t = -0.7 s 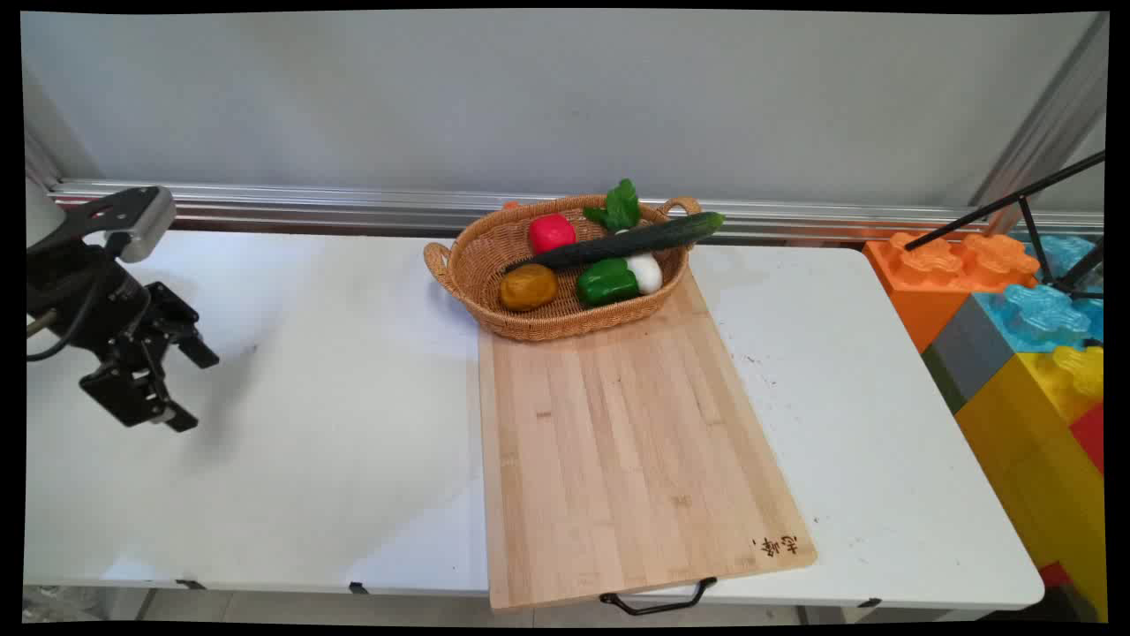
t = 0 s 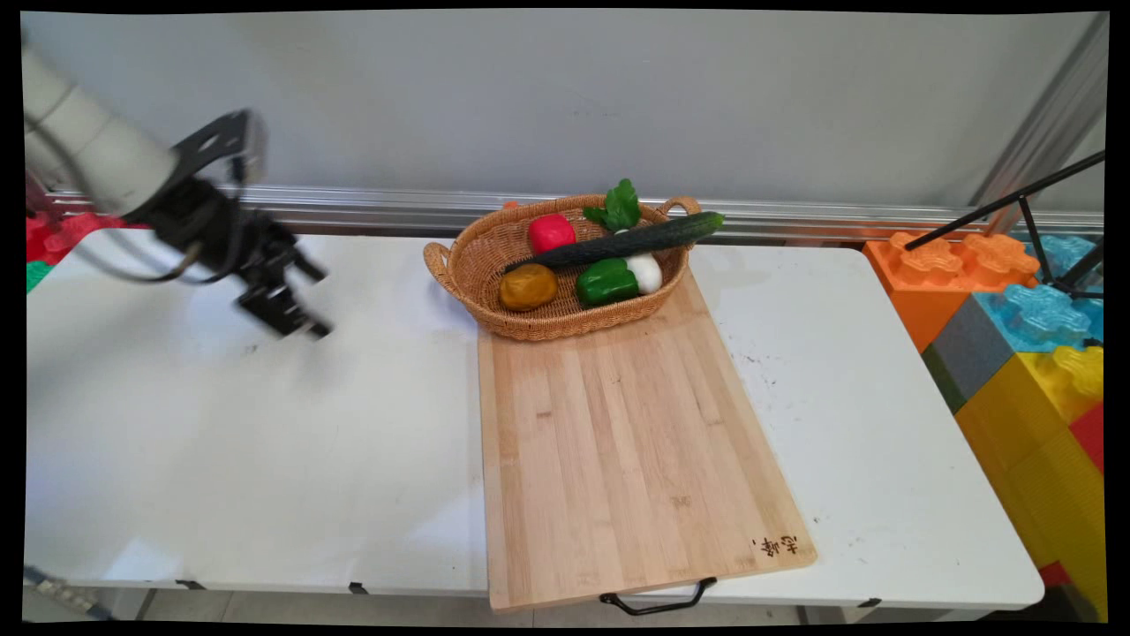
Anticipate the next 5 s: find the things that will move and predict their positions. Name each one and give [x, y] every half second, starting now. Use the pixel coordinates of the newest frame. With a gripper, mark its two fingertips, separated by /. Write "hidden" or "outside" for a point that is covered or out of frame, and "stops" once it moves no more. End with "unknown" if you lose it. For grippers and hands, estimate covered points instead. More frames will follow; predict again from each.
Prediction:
long green cucumber: [618, 242] [618, 242] [618, 242] [618, 242] [619, 241] [621, 232] [626, 191] [633, 154] [669, 206] [681, 311] [673, 383]
black robot gripper: [321, 276]/[327, 332] [410, 248]/[407, 304] [499, 221]/[488, 277] [571, 203]/[555, 255] [575, 219]/[564, 259] [579, 226]/[574, 256] [585, 197]/[585, 229] [594, 172]/[598, 206] [631, 225]/[636, 263] [644, 332]/[650, 371] [639, 405]/[644, 445]

